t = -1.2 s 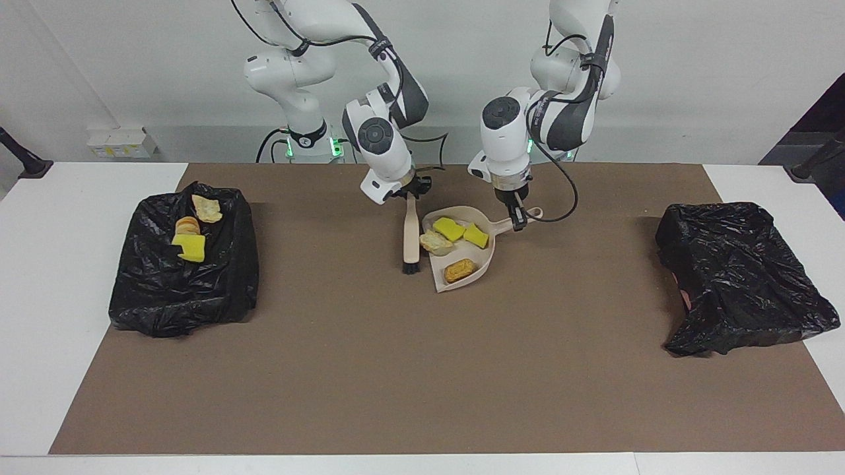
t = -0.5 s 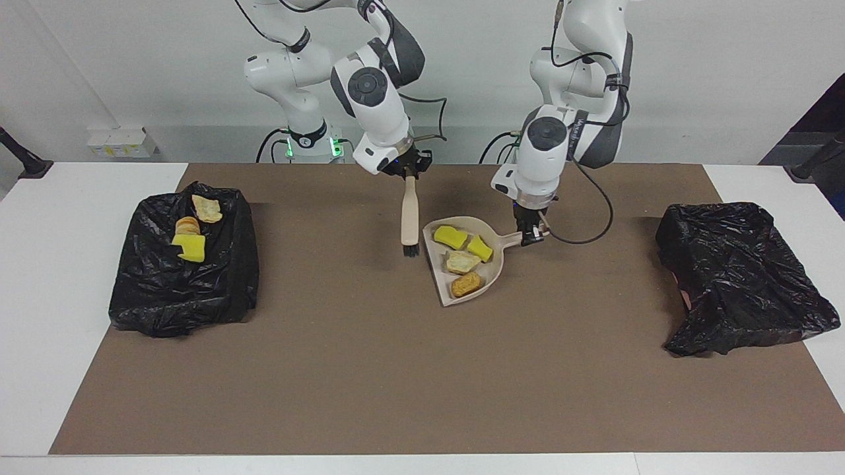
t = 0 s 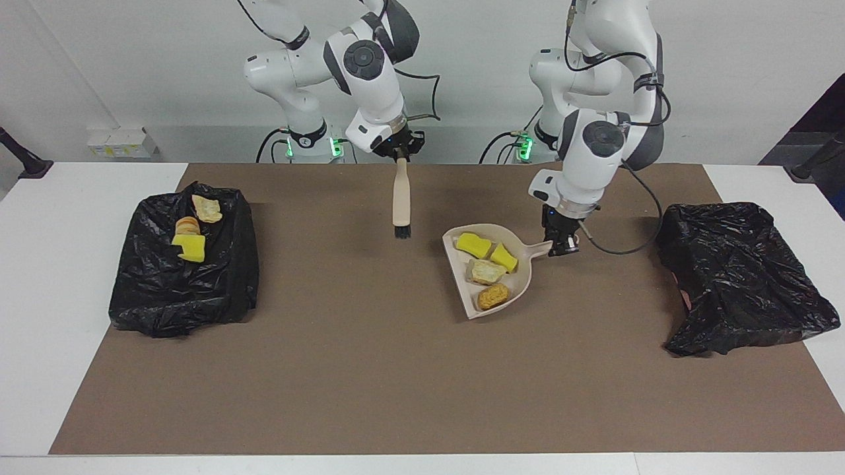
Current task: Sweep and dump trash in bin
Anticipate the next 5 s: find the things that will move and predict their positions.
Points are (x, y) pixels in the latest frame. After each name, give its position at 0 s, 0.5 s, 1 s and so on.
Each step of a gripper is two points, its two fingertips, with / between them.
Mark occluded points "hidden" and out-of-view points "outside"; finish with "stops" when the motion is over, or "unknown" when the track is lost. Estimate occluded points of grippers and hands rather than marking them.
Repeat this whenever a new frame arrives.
beige hand brush: (401, 197) (431, 208) (434, 208) stops
beige dustpan: (491, 268) (596, 256) (656, 253) (737, 228) (770, 230) (796, 239) (807, 217) (746, 238) (681, 264) (609, 277) (542, 288)
yellow sponge piece: (473, 244) (572, 230) (631, 228) (710, 205) (738, 211) (733, 237) (735, 245) hidden (735, 245) stops
yellow sponge piece: (503, 257) (606, 247) (668, 243) (750, 217) (781, 218) (788, 233) (778, 251) hidden (778, 252) stops
pale bread slice: (486, 272) (587, 260) (650, 257) (730, 233) (760, 238) (752, 263) (721, 271) (720, 272) hidden (720, 272) (720, 272)
golden bread roll: (492, 297) (601, 289) (671, 285) (744, 257) (773, 262) (780, 282) (752, 287) hidden (750, 288) stops
robot's left gripper: (582, 244)/(588, 254) (667, 234)/(674, 246) (746, 221)/(756, 232) (818, 201)/(826, 211) outside outside outside (807, 173)/(823, 181) (708, 198)/(724, 204) (618, 210)/(632, 213) (539, 223)/(553, 226)
robot's right gripper: (405, 160)/(415, 159) (426, 177)/(434, 176) (425, 178)/(439, 176) (399, 201)/(432, 199) (370, 215)/(406, 215) (352, 222)/(390, 223) (299, 212)/(341, 214) (223, 173)/(270, 178) (180, 164)/(225, 168) stops

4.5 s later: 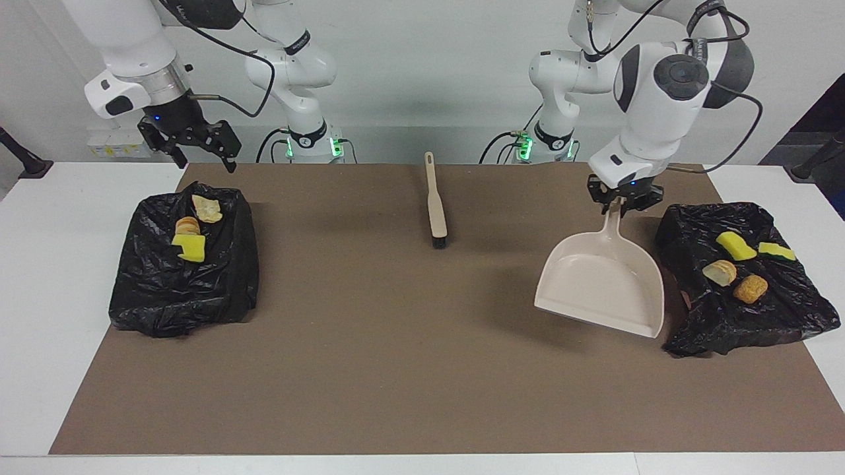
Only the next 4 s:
beige dustpan: (602, 278) (536, 289) (496, 297) (457, 321) stops
robot's left gripper: (609, 211)/(623, 214) (534, 224)/(548, 226) (463, 251)/(476, 252) (443, 269)/(463, 268) (478, 272)/(516, 267) (570, 267)/(611, 263) (636, 247)/(679, 245) (646, 193)/(692, 194) (647, 175)/(692, 177)

